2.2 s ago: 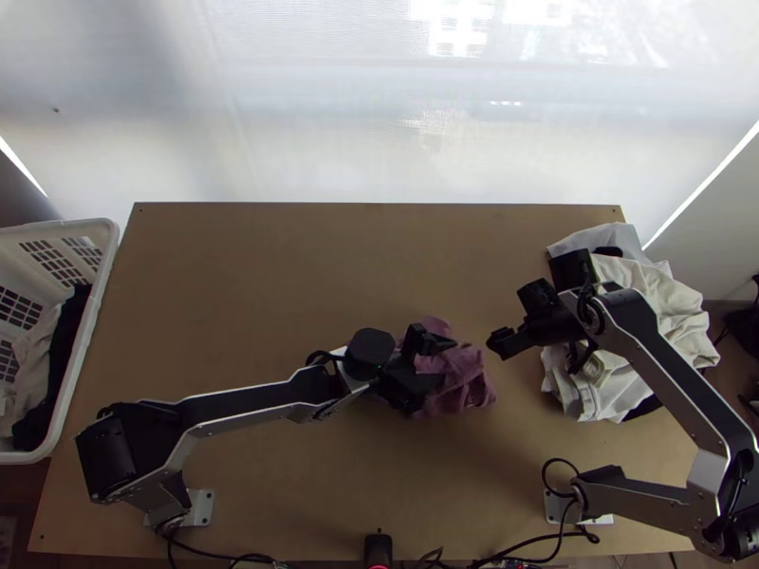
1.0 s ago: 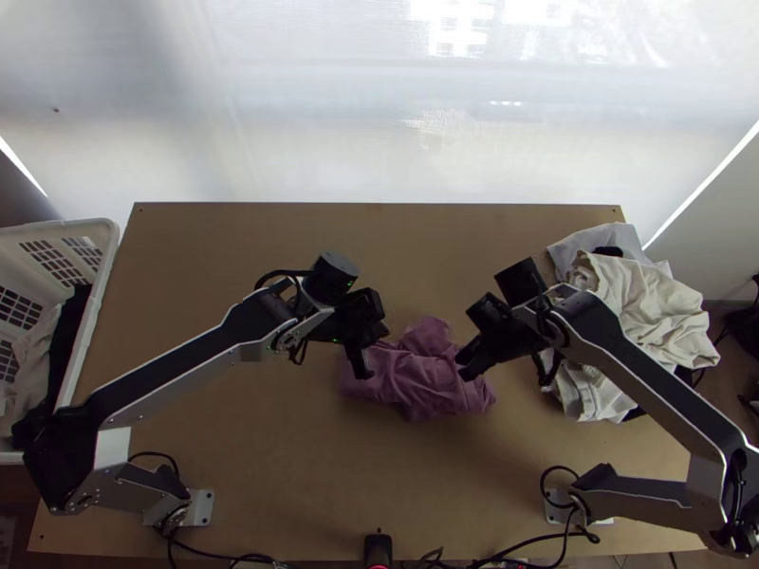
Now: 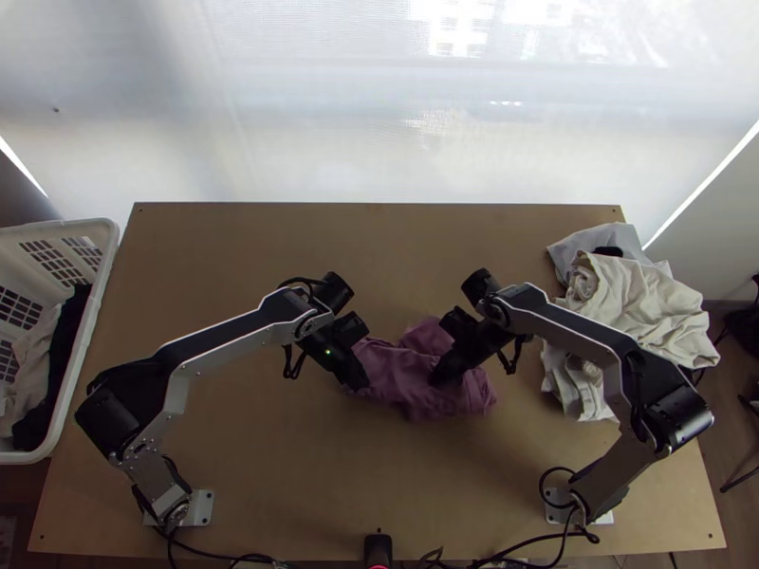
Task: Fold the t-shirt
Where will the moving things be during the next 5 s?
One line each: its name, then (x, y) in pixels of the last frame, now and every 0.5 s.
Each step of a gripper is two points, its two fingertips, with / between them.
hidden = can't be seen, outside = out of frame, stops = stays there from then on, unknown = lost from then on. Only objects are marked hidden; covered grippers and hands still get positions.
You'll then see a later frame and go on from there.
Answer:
robot's left gripper: (364, 387)/(364, 387) (354, 386)/(354, 386) (340, 365)/(352, 378) (319, 352)/(342, 369) (320, 357)/(343, 371) (321, 358)/(344, 371) (280, 329)/(304, 337) (233, 320)/(260, 326) (212, 317)/(241, 324) (203, 319)/(233, 328) (195, 318)/(226, 327)
robot's right gripper: (428, 383)/(428, 383) (468, 373)/(468, 373) (478, 363)/(485, 358) (476, 362)/(499, 345) (474, 372)/(499, 353) (457, 392)/(483, 366) (430, 397)/(455, 357) (387, 415)/(404, 371) (370, 417)/(384, 376) (367, 402)/(379, 364) (368, 391)/(379, 354)

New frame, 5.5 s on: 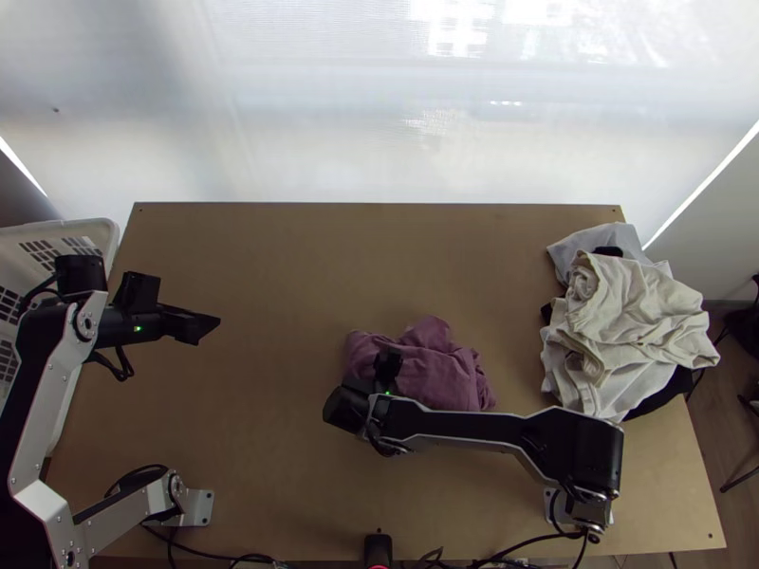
purple t-shirt: (420, 370) (417, 359) (448, 331) (499, 303) (560, 303) (602, 306) (634, 317) (645, 321) (648, 321) (648, 321) (642, 327)
robot's left gripper: (190, 316)/(221, 324) (179, 310)/(211, 318) (177, 307)/(209, 316) (177, 308)/(212, 317) (183, 309)/(220, 319) (189, 308)/(226, 320) (197, 307)/(233, 319) (196, 300)/(233, 314) (193, 295)/(230, 309) (188, 296)/(226, 311) (181, 302)/(220, 316)
robot's right gripper: (378, 374)/(385, 350) (380, 346)/(381, 343) (430, 294)/(432, 291) (505, 262)/(509, 260) (584, 261)/(589, 260) (657, 273)/(662, 273) (684, 310)/(695, 312) (687, 315)/(733, 328) (721, 296)/outside (664, 299)/(666, 299) (627, 322)/(627, 322)

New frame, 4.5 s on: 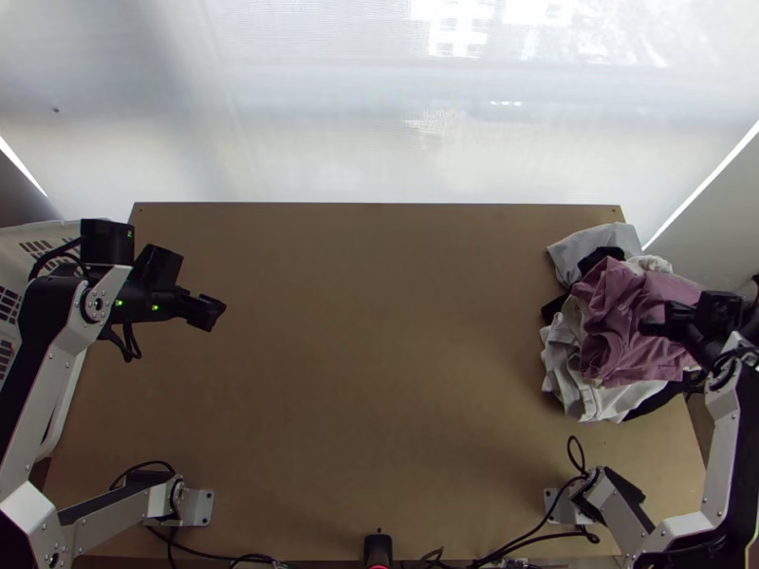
robot's left gripper: (188, 296)/(226, 311) (181, 302)/(220, 316) (174, 301)/(214, 316) (139, 299)/(190, 311) (126, 321)/(179, 327) (121, 338)/(174, 341) (121, 339)/(176, 344) (155, 339)/(203, 348) (173, 345)/(219, 358) stops
robot's right gripper: (664, 299)/(666, 299) (627, 322)/(627, 322) (633, 304)/(684, 299) (685, 289)/outside (651, 310)/(724, 306) (617, 328)/(684, 323) (582, 331)/(642, 320) (542, 347)/(594, 332) (531, 359)/(580, 341) stops

